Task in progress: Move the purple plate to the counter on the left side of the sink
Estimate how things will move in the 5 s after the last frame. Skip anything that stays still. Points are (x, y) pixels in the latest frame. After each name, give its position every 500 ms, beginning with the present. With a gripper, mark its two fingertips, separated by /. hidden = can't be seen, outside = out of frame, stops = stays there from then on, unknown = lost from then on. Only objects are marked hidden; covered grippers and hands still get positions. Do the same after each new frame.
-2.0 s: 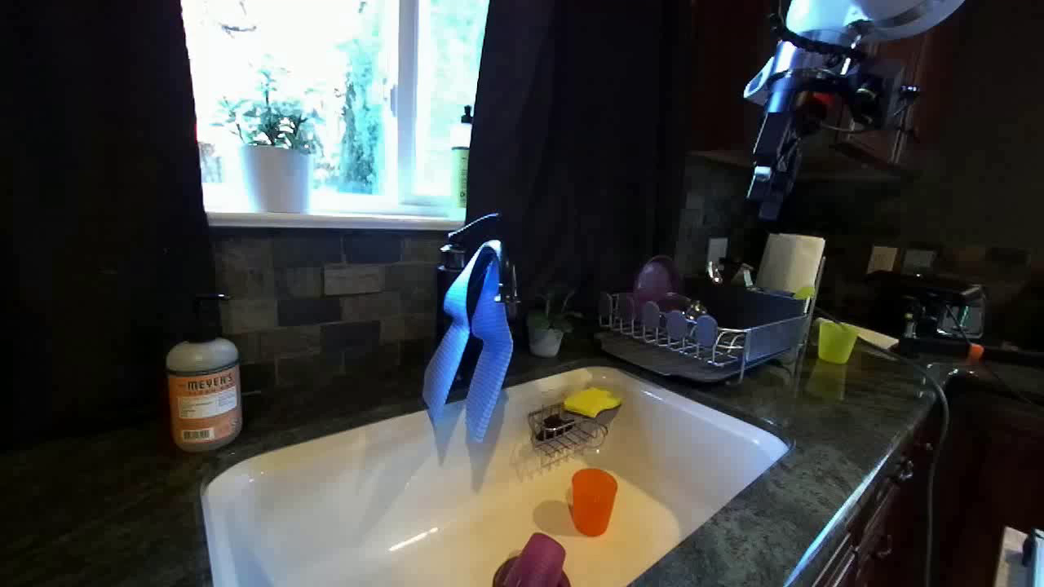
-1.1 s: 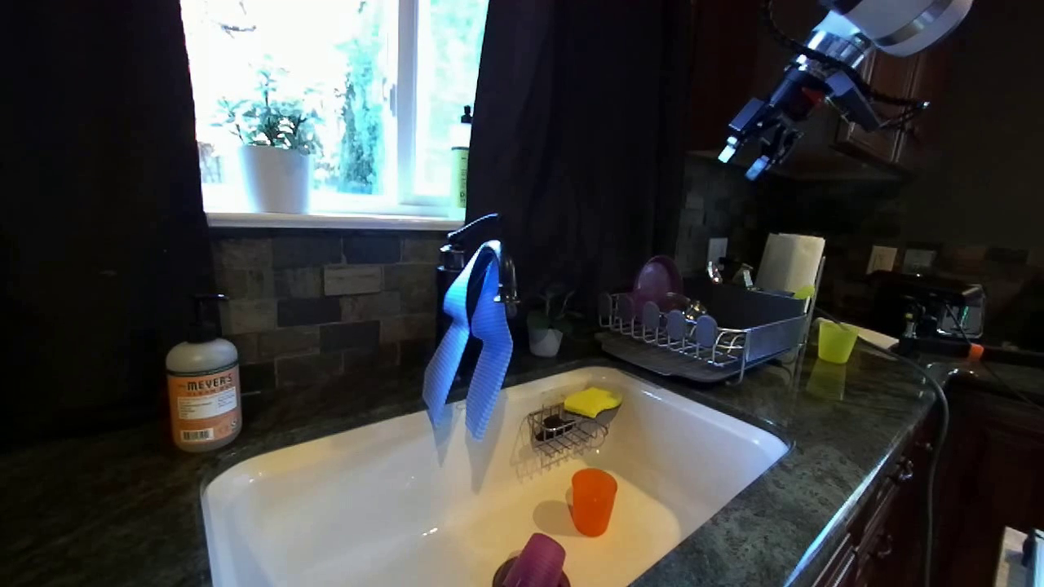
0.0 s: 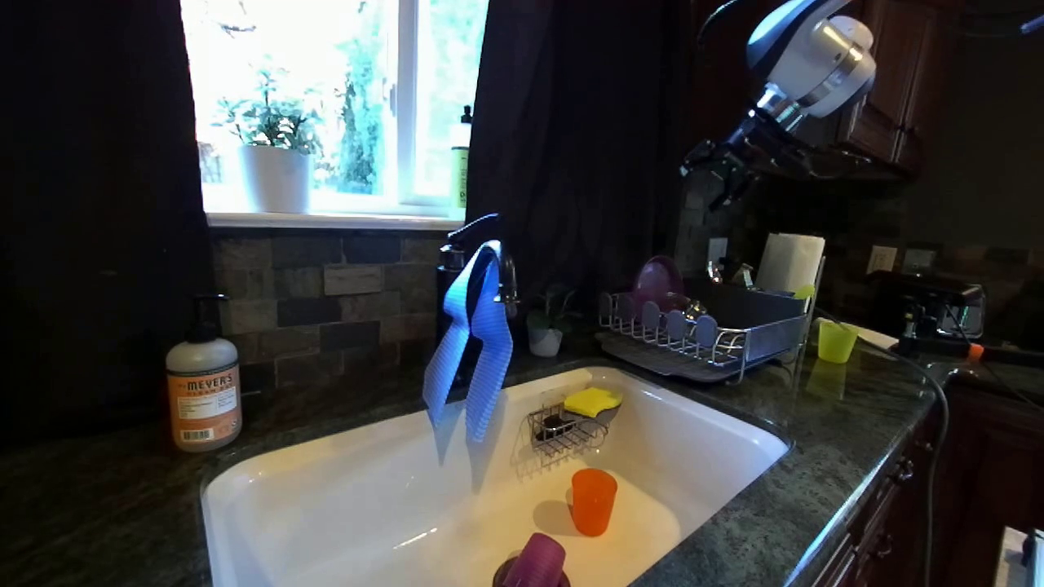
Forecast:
purple plate: (657, 293) (657, 293) (657, 293) (657, 293) (657, 293) (657, 265) (647, 248) (627, 250) (603, 249) (548, 225) (457, 159)
gripper: (710, 209)/(677, 188) (695, 239)/(663, 217) (679, 253)/(650, 230) (666, 259)/(645, 241) (657, 261)/(652, 256) (646, 246)/(645, 244) (640, 195)/(639, 194) (610, 201)/(609, 200) (585, 214)/(584, 213) (535, 194)/(534, 193) (432, 118)/(430, 117)

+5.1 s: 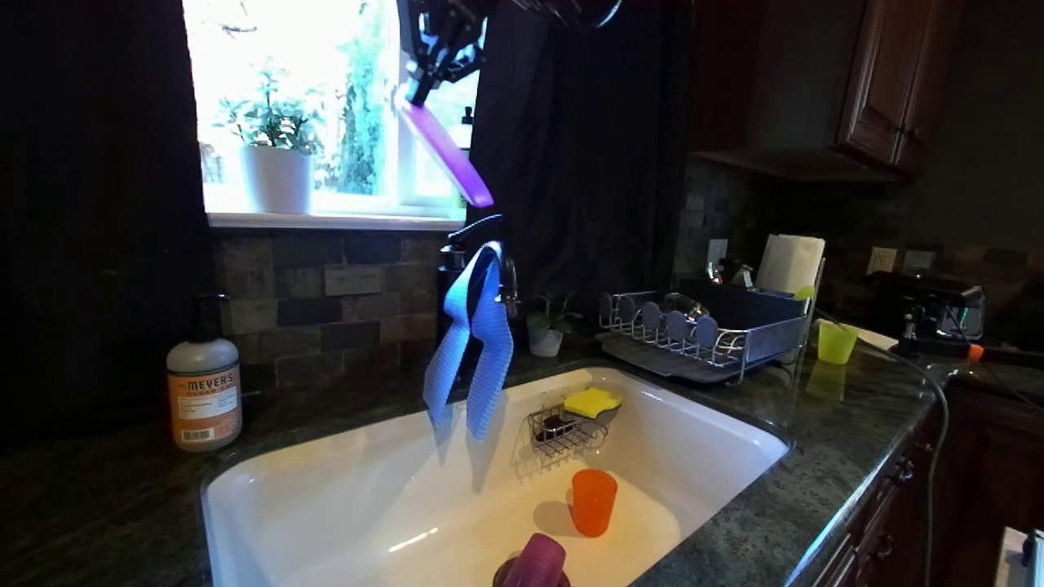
purple plate: (444, 148) (314, 129) (258, 152) (194, 268) (131, 384) (267, 479) (334, 468) (337, 461) (311, 462) (240, 430) (116, 421)
gripper: (416, 108)/(414, 107) (280, 83)/(277, 81) (237, 110)/(235, 108) (167, 168)/(164, 166) (103, 333)/(100, 332) (285, 433)/(284, 432) (390, 415)/(392, 415) (381, 413)/(382, 413) (360, 448)/(361, 449) (296, 422)/(297, 424) (156, 399)/(158, 401)

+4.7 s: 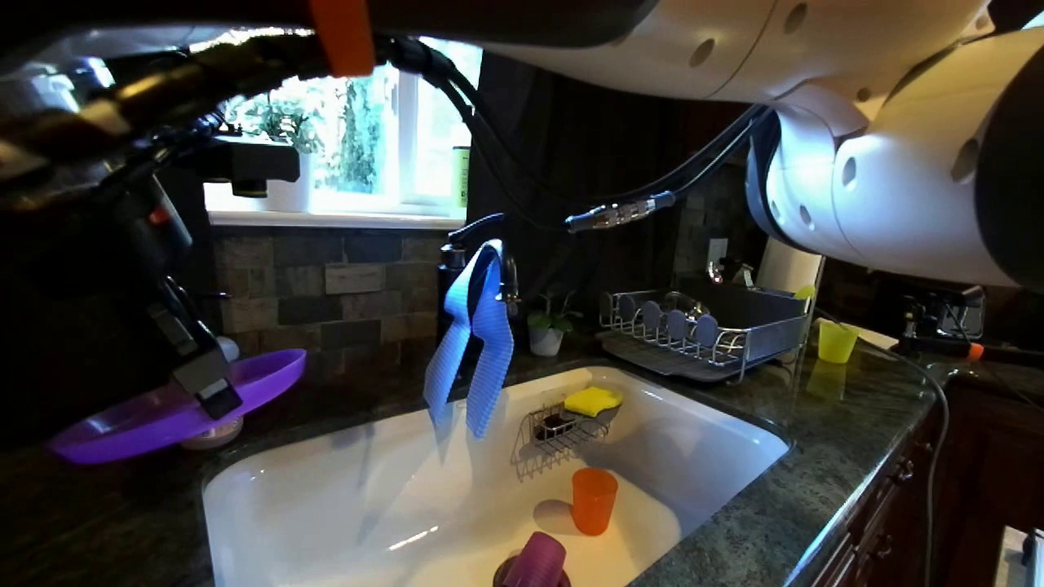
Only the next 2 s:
purple plate: (178, 406) (63, 434) (73, 475) (92, 517) (111, 559)
gripper: (232, 402)/(233, 403) (92, 421)/(94, 423) (55, 488)/(56, 490) (132, 542)/(134, 544) (125, 585)/outside

